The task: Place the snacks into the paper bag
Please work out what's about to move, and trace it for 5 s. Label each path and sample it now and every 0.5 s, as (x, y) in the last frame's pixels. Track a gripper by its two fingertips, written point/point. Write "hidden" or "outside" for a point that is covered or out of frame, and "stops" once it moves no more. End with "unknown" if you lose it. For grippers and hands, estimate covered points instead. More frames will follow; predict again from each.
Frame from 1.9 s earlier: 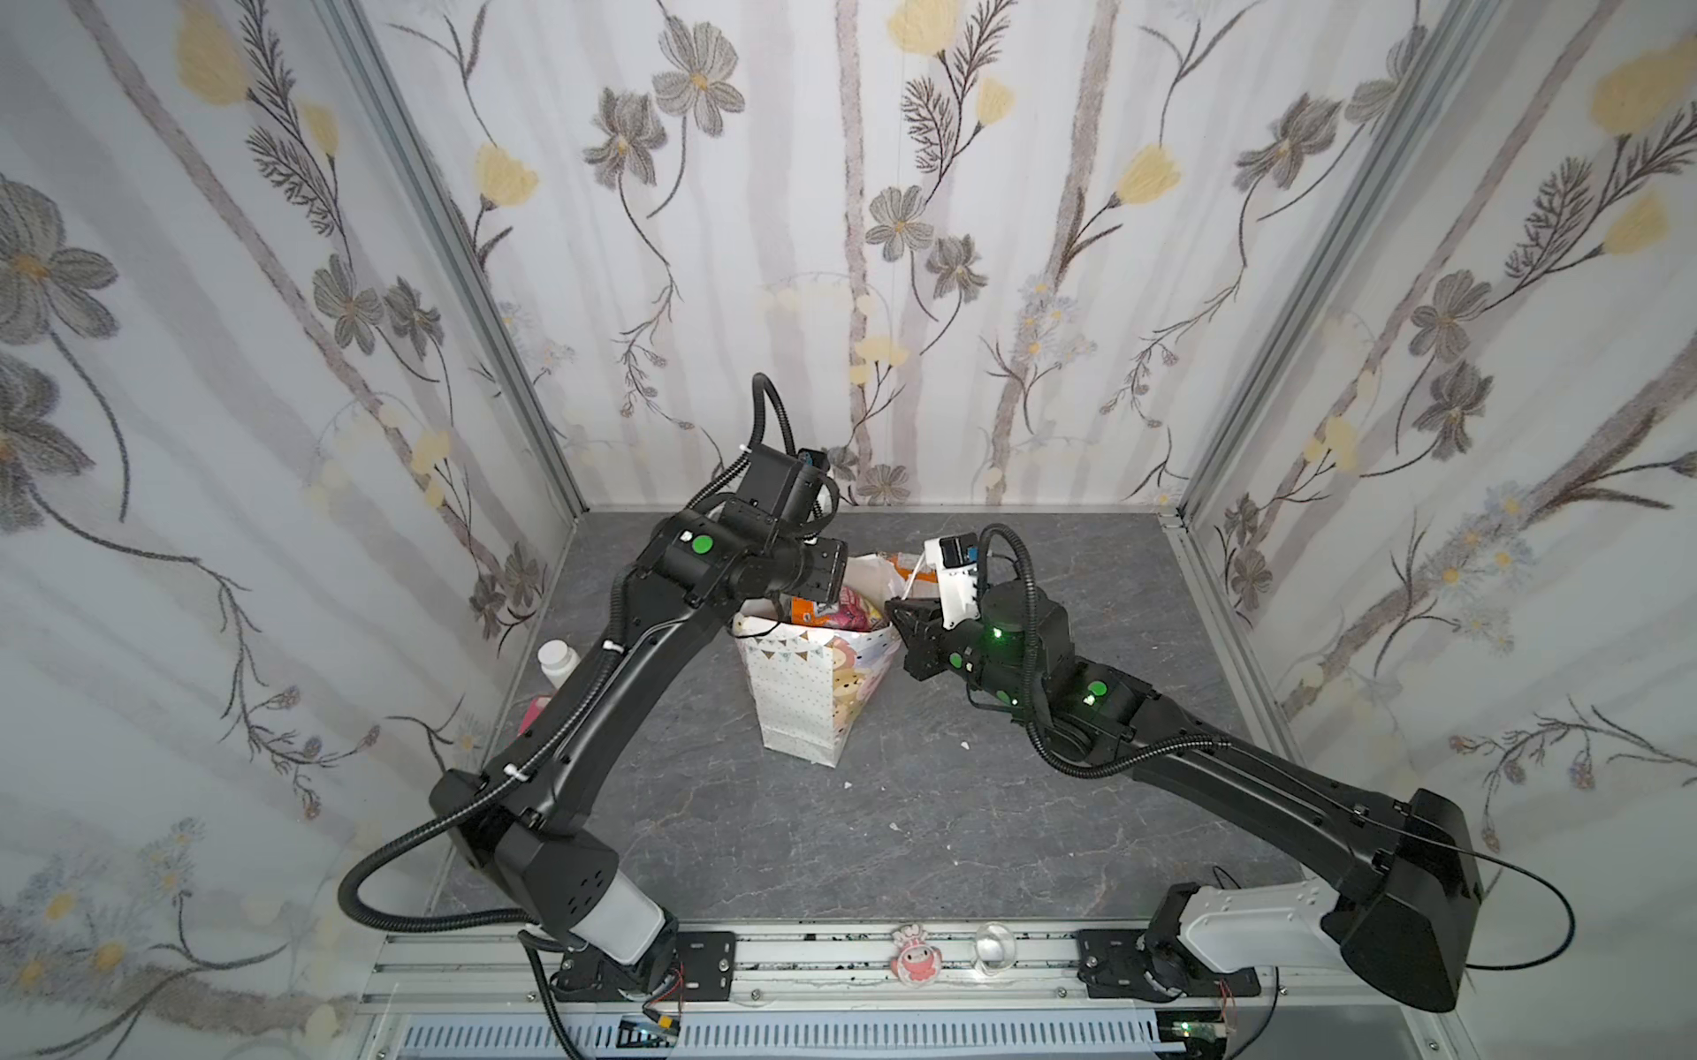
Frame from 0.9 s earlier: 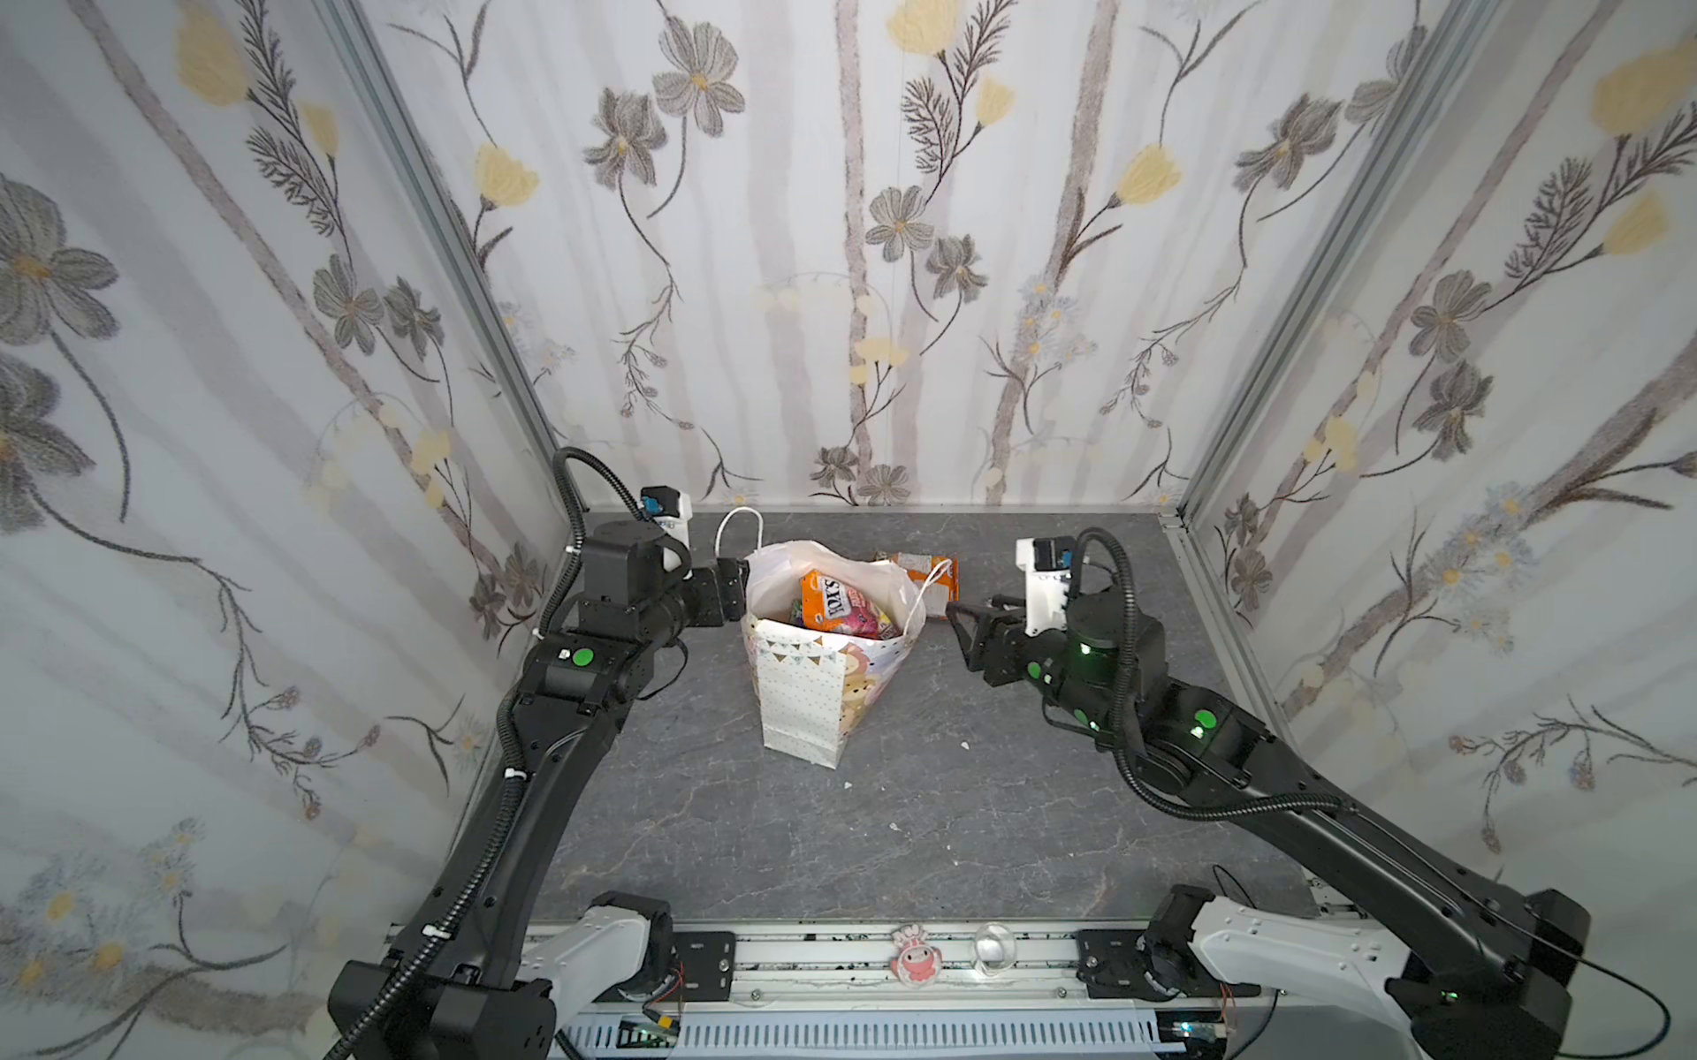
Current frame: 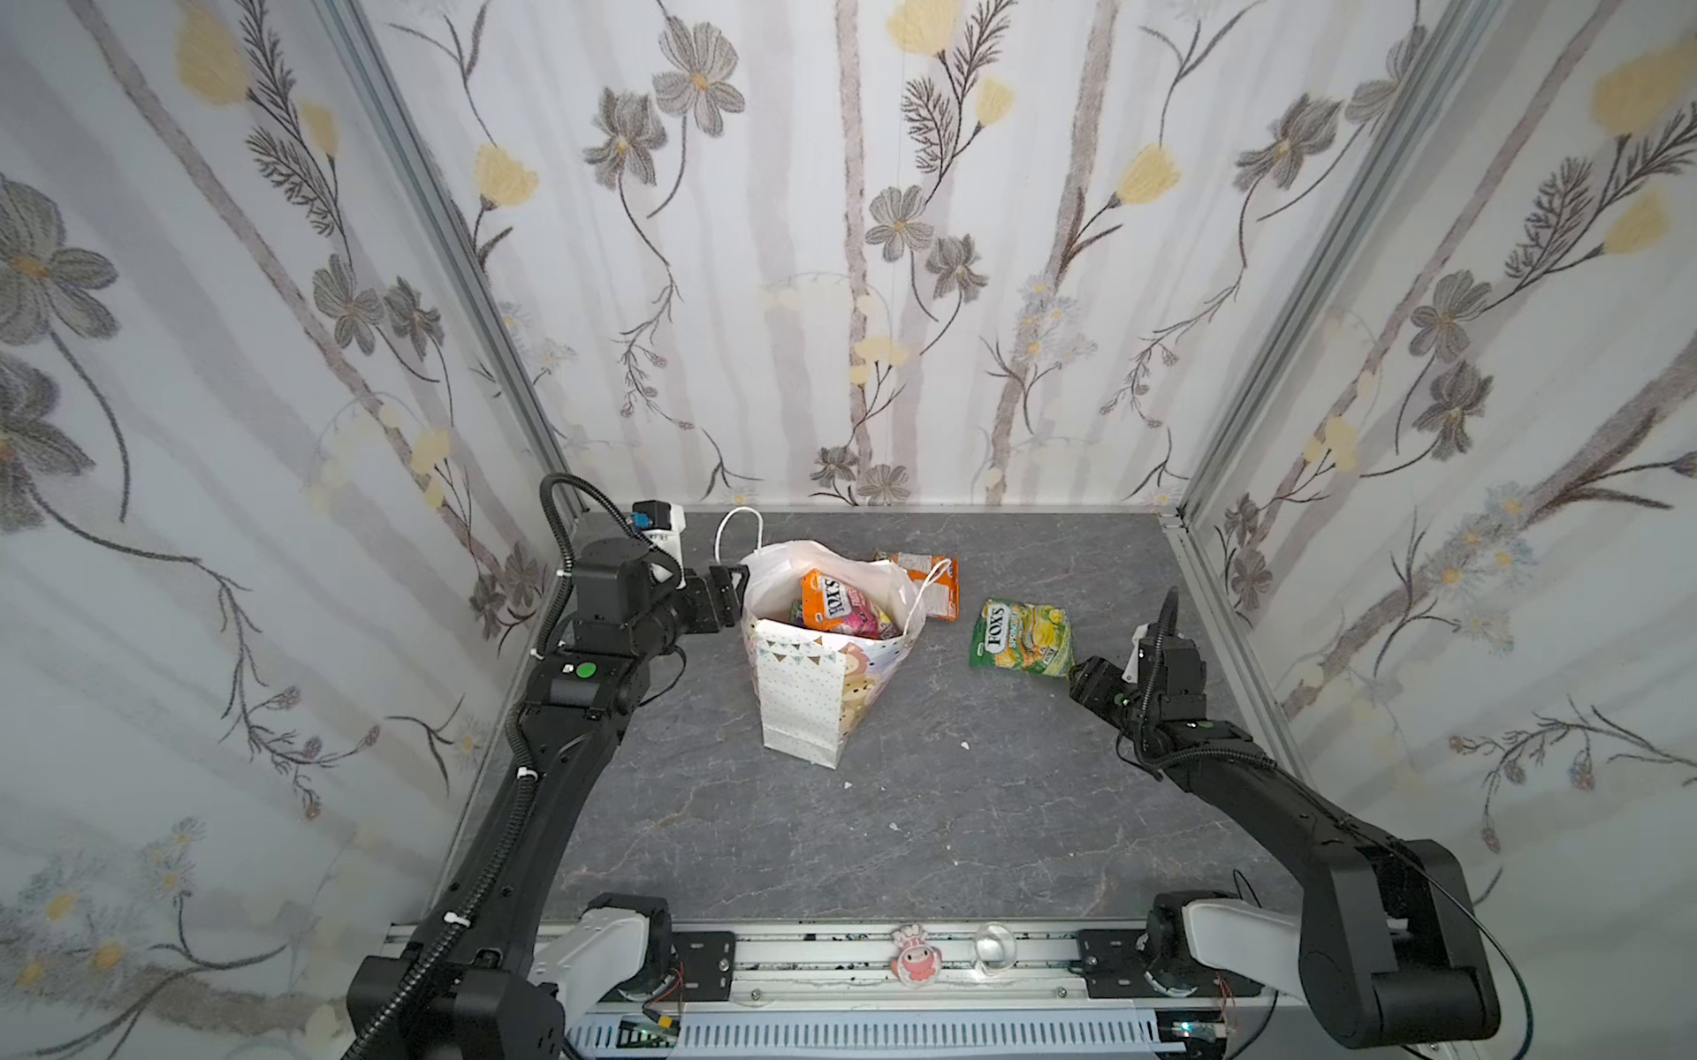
green and yellow snack packet: (1021, 639) (1021, 639) (1021, 639) (1021, 639) (1021, 639) (1022, 640) (1025, 641) (1035, 642) (1052, 639) (1040, 619) (1015, 579)
robot's right gripper: (1071, 672)/(1104, 693) (1057, 671)/(1087, 691) (1055, 659)/(1085, 679) (1056, 648)/(1084, 667) (1053, 649)/(1071, 662) (1058, 658)/(1065, 664) (1065, 663)/(1065, 664) (1056, 642)/(1057, 643) (1060, 631)/(1061, 631) (1037, 610)/(1037, 610) (1032, 575)/(1033, 575)

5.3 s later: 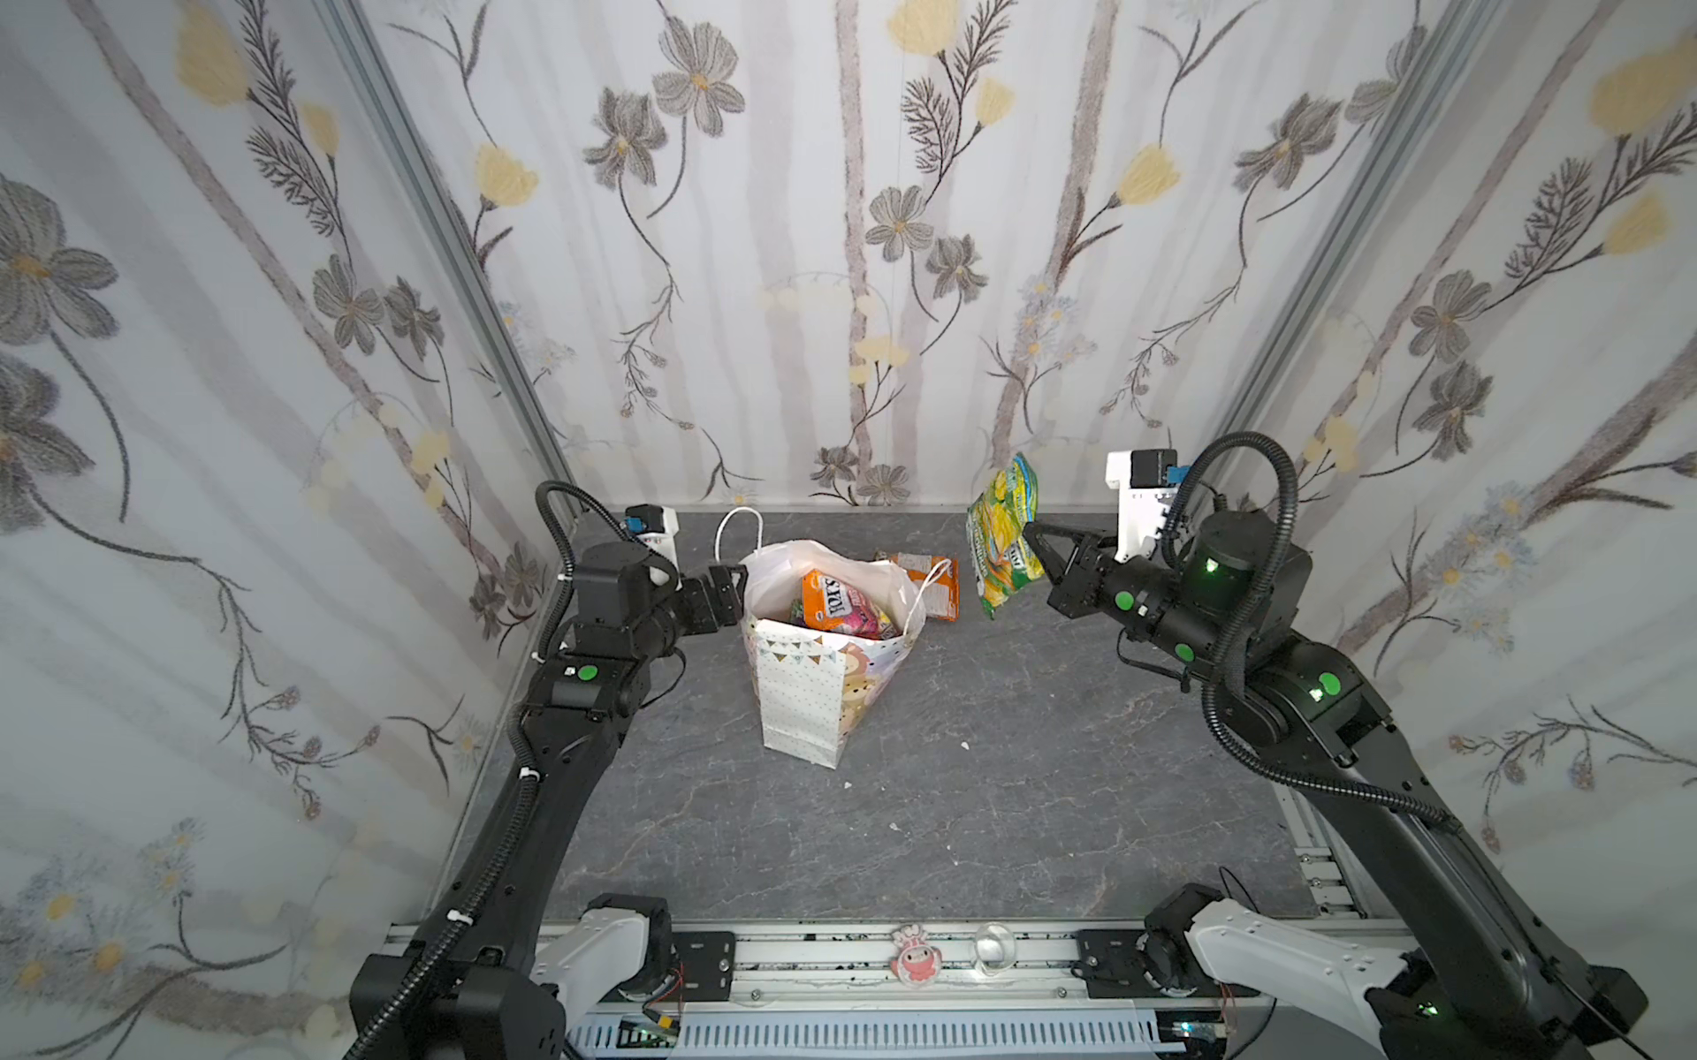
green and yellow snack packet: (1002, 535) (941, 496) (871, 505) (829, 531) (827, 563) (821, 589) (819, 600) (825, 615) stops
robot's right gripper: (1027, 529)/(1028, 528) (970, 483)/(971, 483) (877, 488)/(878, 487) (856, 506)/(857, 505) (853, 529)/(854, 529) (832, 569)/(833, 568) (836, 585)/(836, 585) (826, 552)/(862, 527) (793, 590)/(809, 577) (809, 604)/(815, 599) (809, 620)/(814, 615)

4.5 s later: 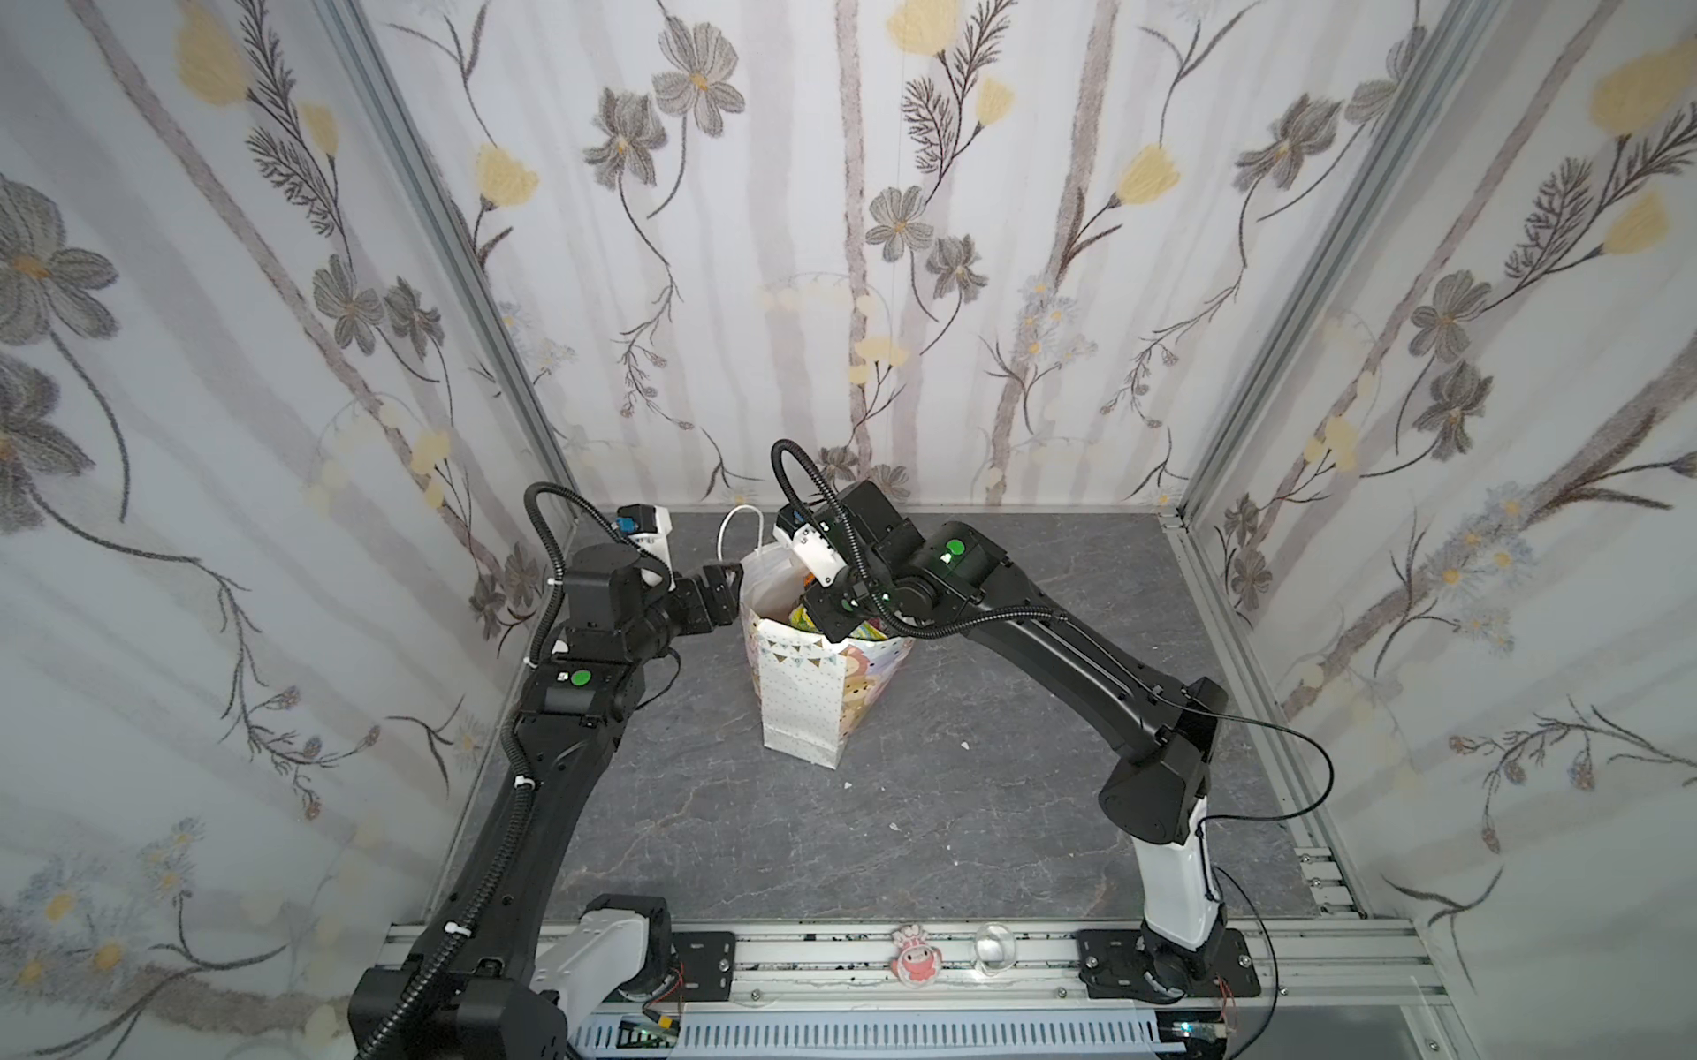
robot's left gripper: (680, 576)/(738, 569) (680, 576)/(737, 568) (678, 576)/(736, 568) (679, 574)/(737, 567) (651, 541)/(714, 536) (726, 562)/(791, 569) (775, 597)/(829, 608) (802, 596)/(838, 605) (814, 596)/(847, 604) (819, 607)/(848, 615) (815, 594)/(854, 605)
robot's right gripper: (809, 604)/(815, 599) (809, 620)/(814, 615) (810, 575)/(832, 559) (904, 619)/(937, 604) (919, 603)/(959, 593) (880, 616)/(922, 602) (894, 615)/(895, 614) stops

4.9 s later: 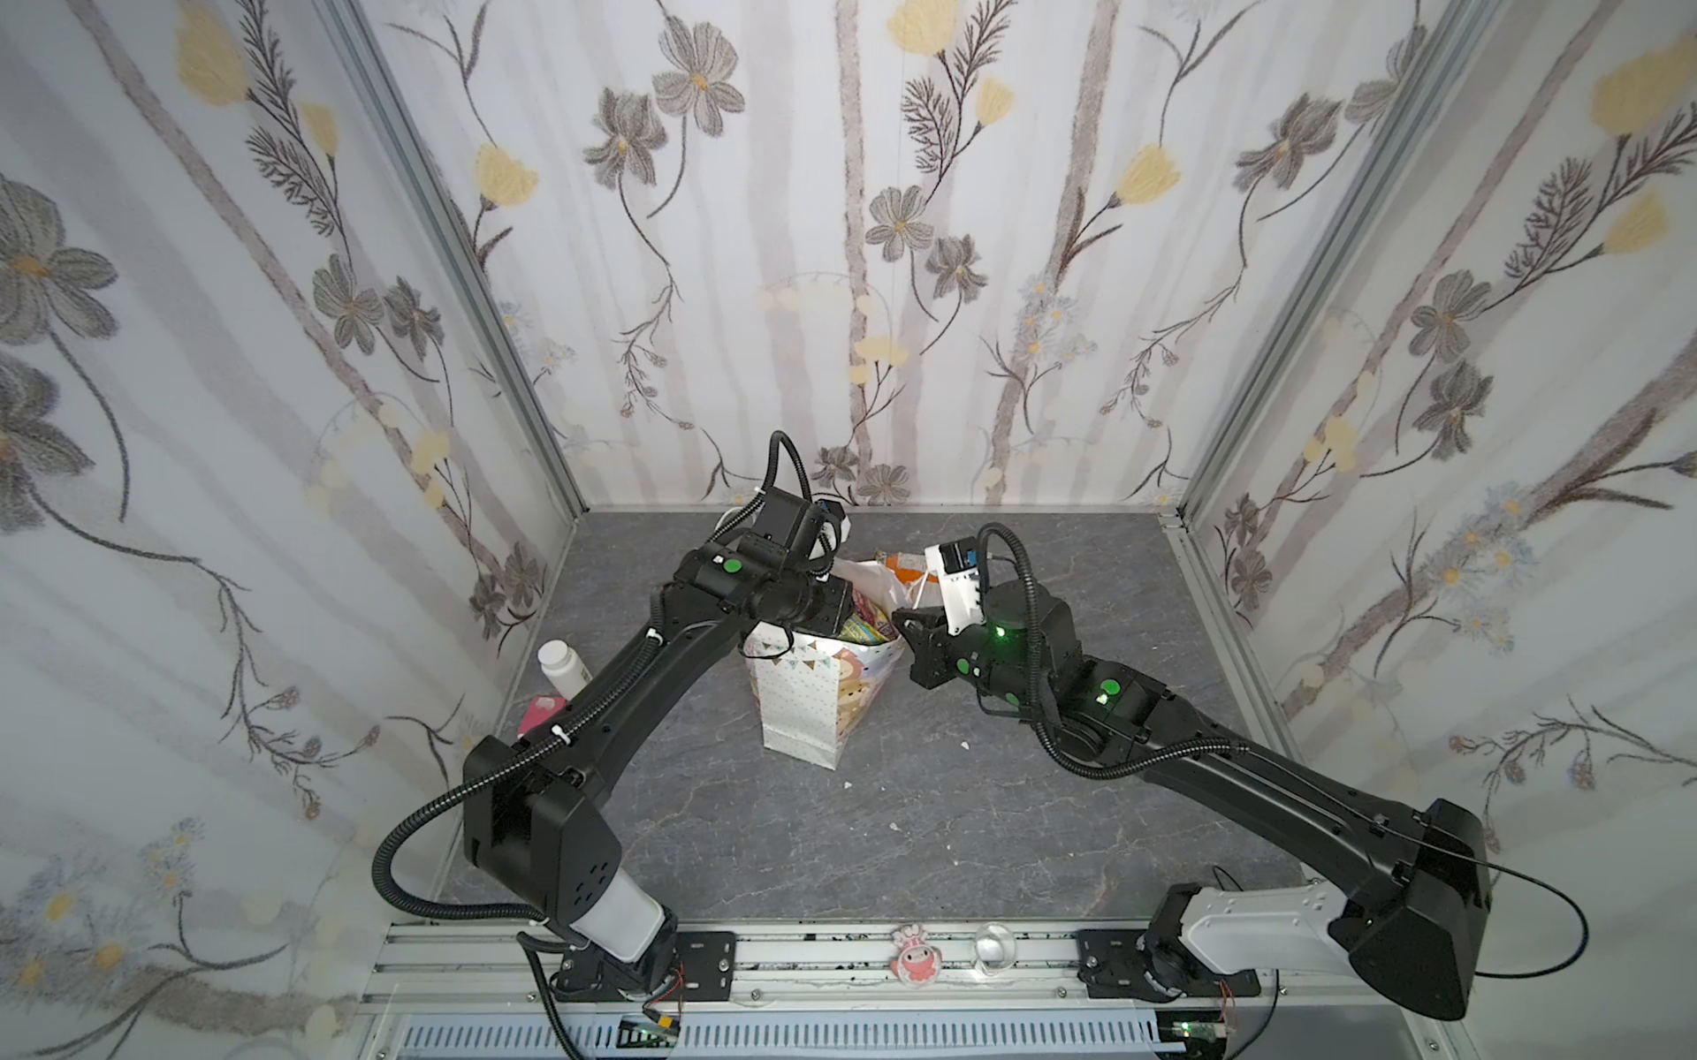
orange snack packet: (920, 586) (920, 586) (920, 586) (920, 586) (920, 586) (920, 586) (921, 586) (923, 587) (925, 588) (948, 585) (987, 581)
robot's left gripper: (824, 603)/(853, 611) (740, 554)/(810, 566) (632, 557)/(702, 545) (663, 576)/(724, 567) stops
robot's right gripper: (893, 618)/(894, 618) (894, 614)/(916, 606) (968, 601)/(999, 595) (1016, 605)/(1048, 608) (991, 620)/(1020, 627) (968, 586)/(988, 591) (956, 603)/(975, 607) (951, 601)/(963, 603) (959, 606)/(960, 606) (971, 587)/(972, 587) (982, 566)/(983, 566)

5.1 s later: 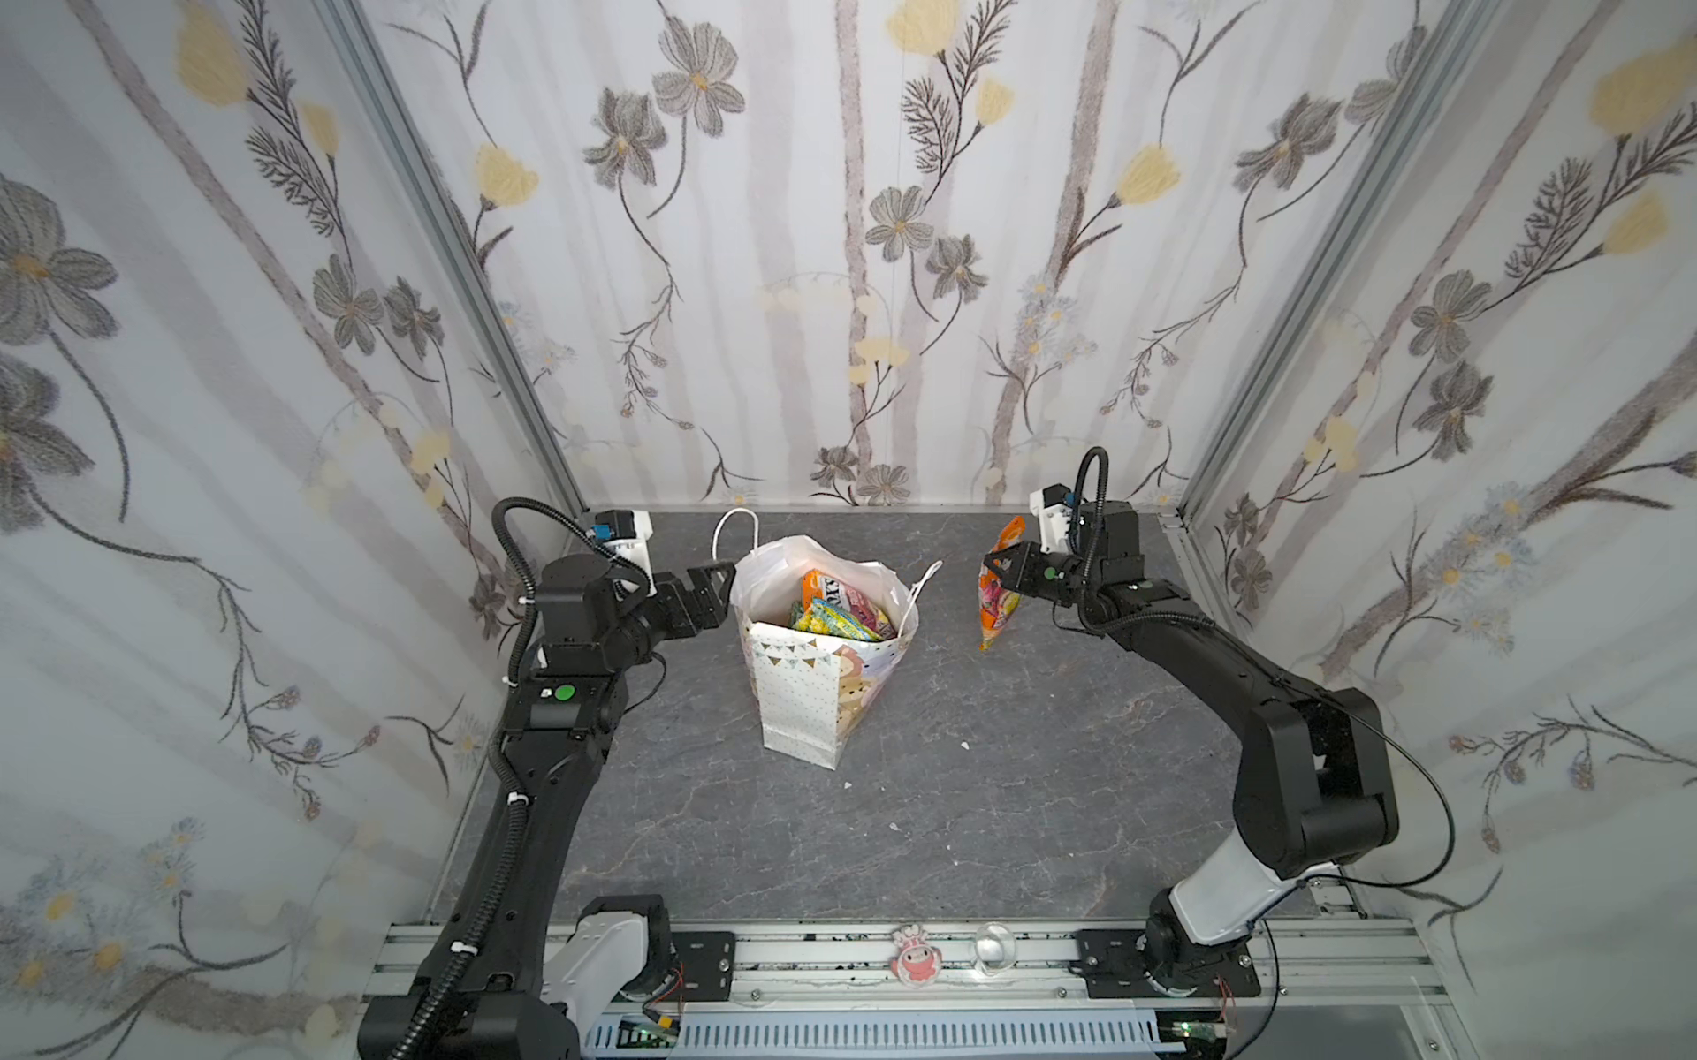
orange snack packet: (1002, 580) (1017, 558) (1031, 535) (956, 537) (880, 538) (839, 549) (809, 553) (795, 545) (791, 551) (786, 564) (780, 576)
robot's right gripper: (985, 560)/(986, 560) (1012, 534)/(1013, 534) (1031, 515)/(1032, 515) (985, 506)/(985, 505) (877, 511)/(878, 510) (842, 521)/(843, 520) (804, 515)/(805, 514) (796, 507)/(797, 506) (791, 517)/(792, 516) (786, 533)/(787, 533) (789, 556)/(825, 540)

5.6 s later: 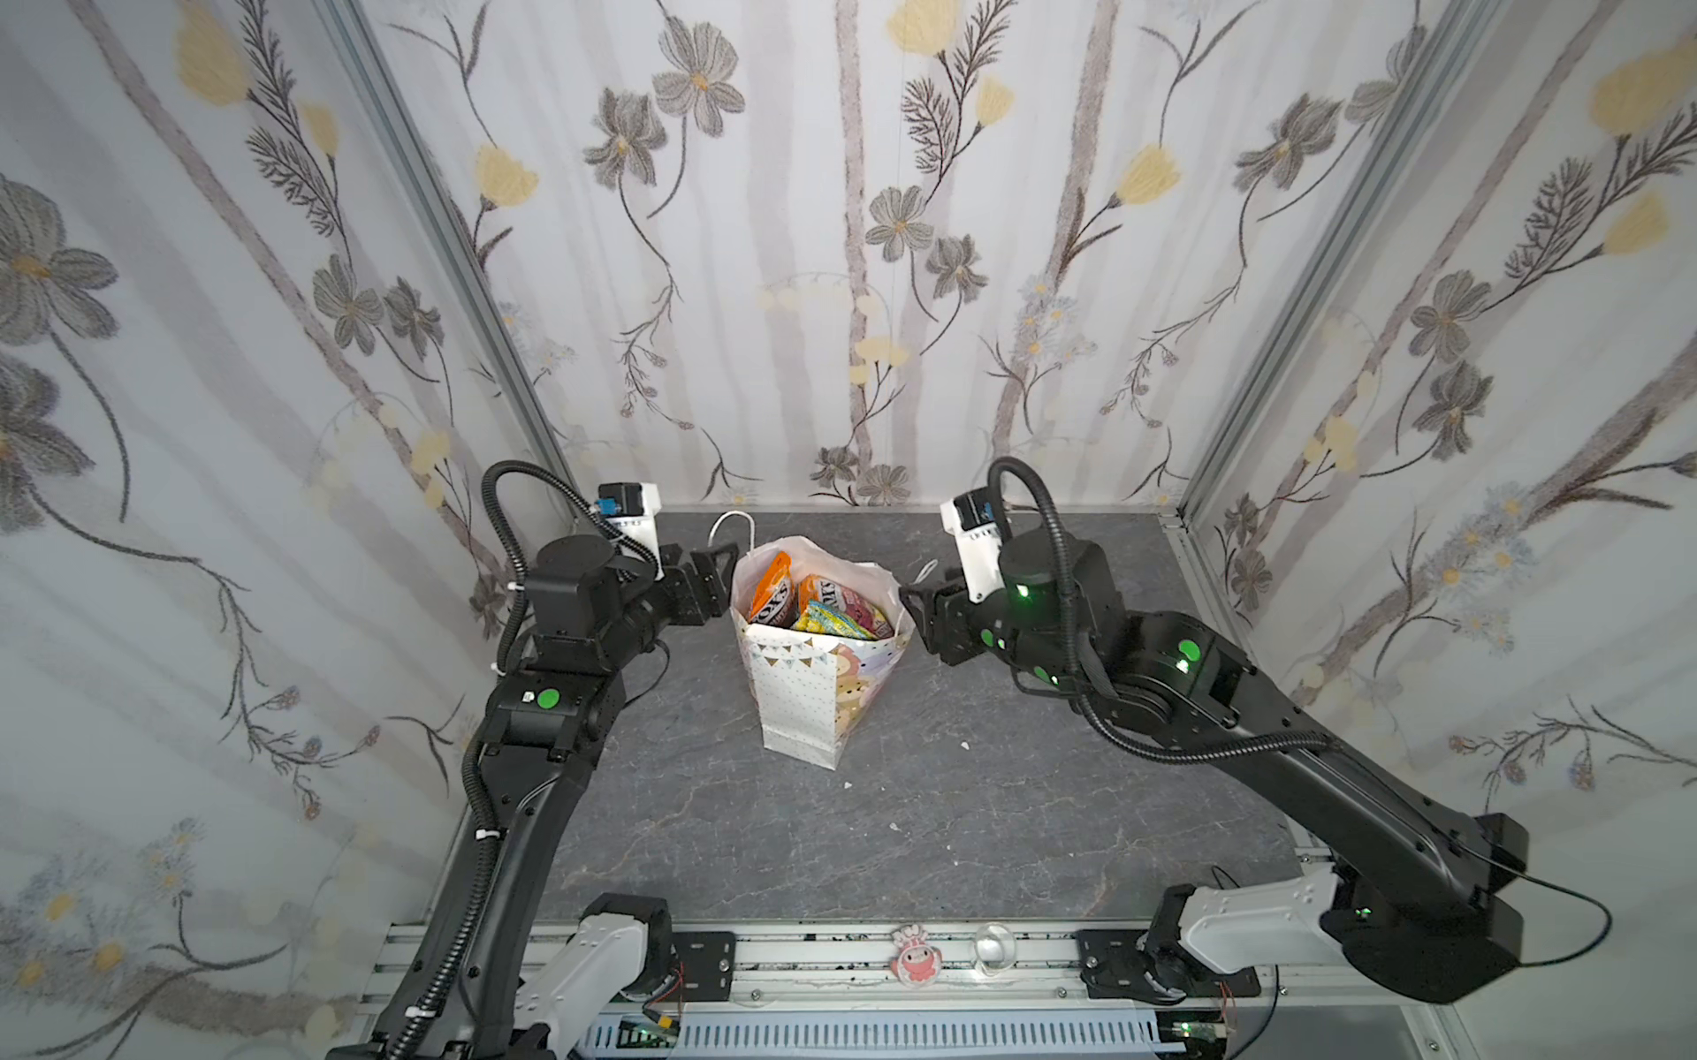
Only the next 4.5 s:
white patterned paper bag: (822, 649) (822, 649) (822, 651) (825, 651) (838, 648) (860, 644) stops
green and yellow snack packet: (833, 623) (835, 623) (837, 624) (836, 620) (844, 612) (873, 610) (891, 609) stops
orange snack packet: (772, 591) hidden hidden hidden hidden hidden (822, 586) stops
robot's left gripper: (681, 550)/(735, 548) (775, 572)/(826, 580) (775, 579)/(824, 586) (783, 589)/(829, 595) (737, 532)/(813, 538) (637, 585)/(715, 570) (604, 625)/(678, 598) (593, 678)/(659, 647) (626, 656)/(691, 641) (634, 649)/(699, 638)
robot's right gripper: (901, 590)/(943, 576) (901, 607)/(935, 598) (903, 599)/(904, 599) (904, 598)/(905, 598) (932, 554)/(933, 554) (982, 579)/(984, 579) (978, 564)/(1033, 557) (1064, 612)/(1139, 622) (1130, 671)/(1201, 694) (1096, 651)/(1164, 660)

